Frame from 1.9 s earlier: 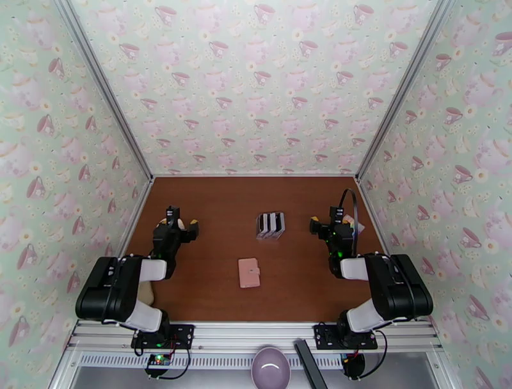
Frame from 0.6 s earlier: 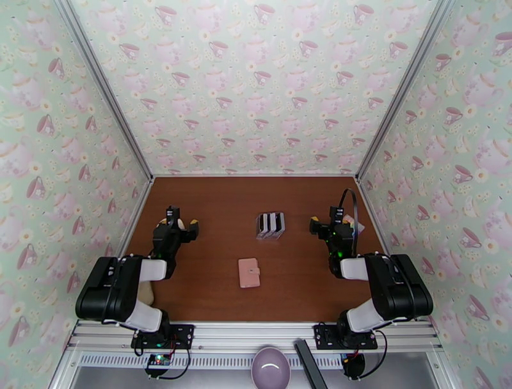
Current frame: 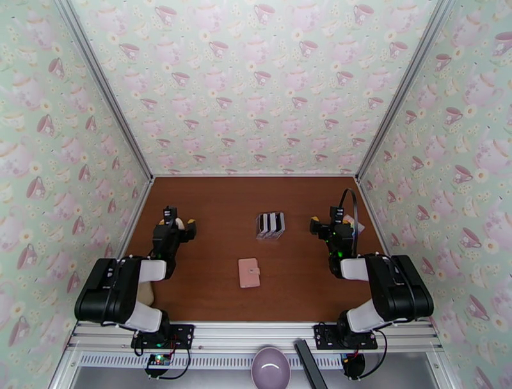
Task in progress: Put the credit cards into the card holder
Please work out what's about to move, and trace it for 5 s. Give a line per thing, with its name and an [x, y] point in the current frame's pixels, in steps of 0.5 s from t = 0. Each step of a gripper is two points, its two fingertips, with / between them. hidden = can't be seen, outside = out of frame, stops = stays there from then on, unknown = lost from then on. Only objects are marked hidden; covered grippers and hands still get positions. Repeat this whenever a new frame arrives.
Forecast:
left gripper: [158, 222]/[192, 219] [158, 215]/[194, 207] [182, 238]/[207, 237] [207, 261]/[219, 267] [222, 278]/[228, 288] [228, 281]/[233, 290] [232, 280]/[238, 288] [235, 278]/[240, 286] [237, 276]/[241, 283] [241, 272]/[245, 280] [244, 270]/[248, 278]
right gripper: [313, 217]/[346, 220] [322, 201]/[354, 211] [289, 234]/[311, 232] [255, 266]/[268, 253] [230, 285]/[237, 266] [229, 284]/[234, 266] [230, 282]/[234, 264] [231, 281]/[234, 264] [236, 280]/[238, 263] [254, 277]/[254, 263] [260, 275]/[259, 263]

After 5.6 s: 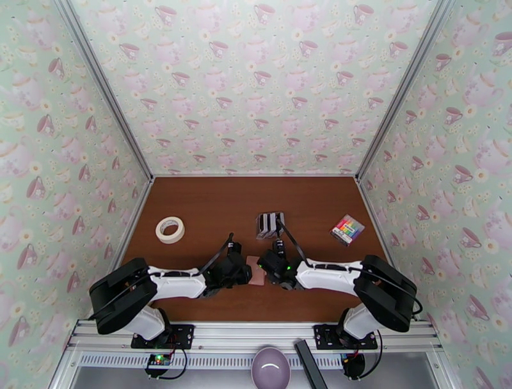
pink card holder: [255, 271] [255, 268] [254, 265] [250, 261] [247, 259] stops
left gripper: [247, 268]/[251, 276] [247, 265]/[251, 273] [247, 262]/[250, 270] [243, 259]/[246, 266] [240, 258]/[242, 264] stops
right gripper: [264, 275]/[263, 263] [259, 269]/[259, 259] [253, 263]/[254, 255] [251, 261]/[251, 255] stops

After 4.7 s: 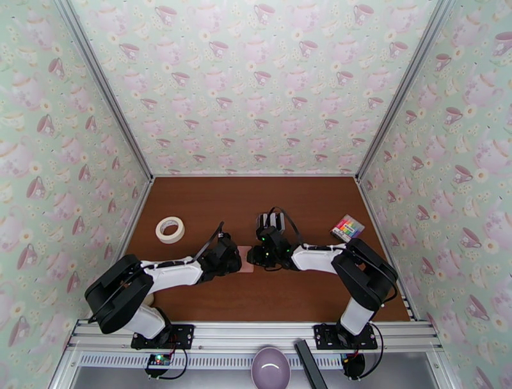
left gripper: [239, 259]/[242, 265] [239, 259]/[242, 265] [241, 258]/[244, 264] [242, 256]/[244, 263] [237, 260]/[240, 267] [236, 262]/[239, 269] [237, 262]/[240, 269] [237, 262]/[240, 269] [236, 263]/[238, 270] [231, 262]/[234, 270] [223, 262]/[226, 270]
right gripper: [246, 259]/[246, 255] [247, 259]/[247, 255] [247, 259]/[247, 255] [246, 258]/[246, 253] [247, 256]/[247, 251] [246, 255]/[246, 250] [246, 254]/[246, 249] [245, 254]/[245, 249] [244, 254]/[244, 249] [238, 252]/[239, 246] [227, 249]/[227, 242]

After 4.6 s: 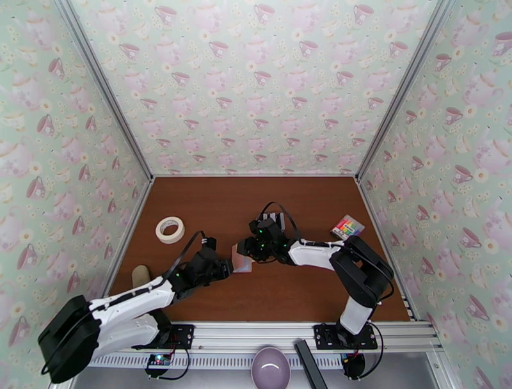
left gripper: [230, 262]/[233, 270] [222, 262]/[224, 271] [223, 261]/[225, 270] [223, 261]/[226, 269] [224, 260]/[226, 269] [224, 259]/[226, 268] [224, 258]/[226, 267] [225, 257]/[227, 264] [227, 255]/[229, 260] stops
right gripper: [237, 251]/[238, 246] [224, 249]/[225, 241] [223, 250]/[224, 242] [227, 251]/[225, 242] [234, 253]/[227, 241] [240, 255]/[228, 240] [243, 254]/[232, 240] [245, 254]/[236, 242] [246, 254]/[237, 242] [246, 254]/[237, 242] [243, 248]/[238, 239]

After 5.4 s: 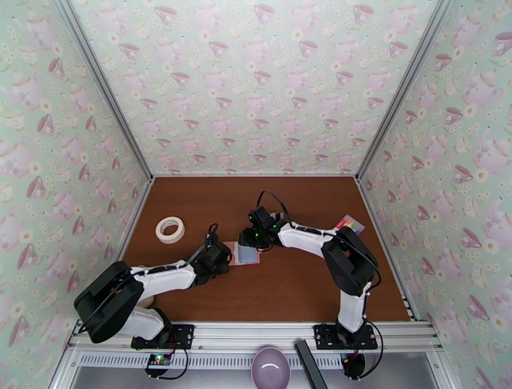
left gripper: [226, 254]/[228, 259] [226, 253]/[228, 259] [226, 253]/[228, 259] [226, 254]/[228, 260] [226, 252]/[231, 261] [225, 248]/[236, 260] [226, 244]/[240, 260] [233, 242]/[240, 260] [233, 238]/[236, 258] [230, 240]/[233, 258] [228, 242]/[231, 259]
right gripper: [241, 244]/[238, 237] [242, 246]/[240, 239] [240, 247]/[238, 241] [235, 249]/[234, 242] [235, 250]/[231, 242] [237, 251]/[230, 241] [240, 252]/[231, 241] [245, 254]/[234, 239] stops

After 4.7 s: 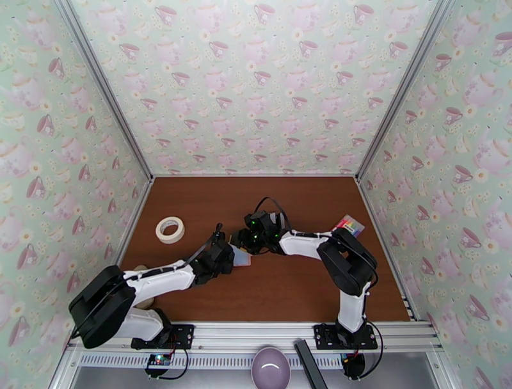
left gripper: [229, 242]/[232, 259] [227, 242]/[230, 259] [226, 244]/[224, 259] [222, 247]/[222, 261] [219, 247]/[221, 262] [221, 244]/[223, 256] [237, 232]/[239, 241] [253, 220]/[255, 230] [260, 218]/[260, 227] stops
right gripper: [245, 251]/[230, 238] [245, 252]/[230, 238] [244, 254]/[230, 240] [243, 253]/[233, 242] [241, 249]/[236, 241] [239, 237]/[237, 228] [265, 222]/[265, 213] [277, 218]/[277, 208] [277, 220]/[277, 211] stops

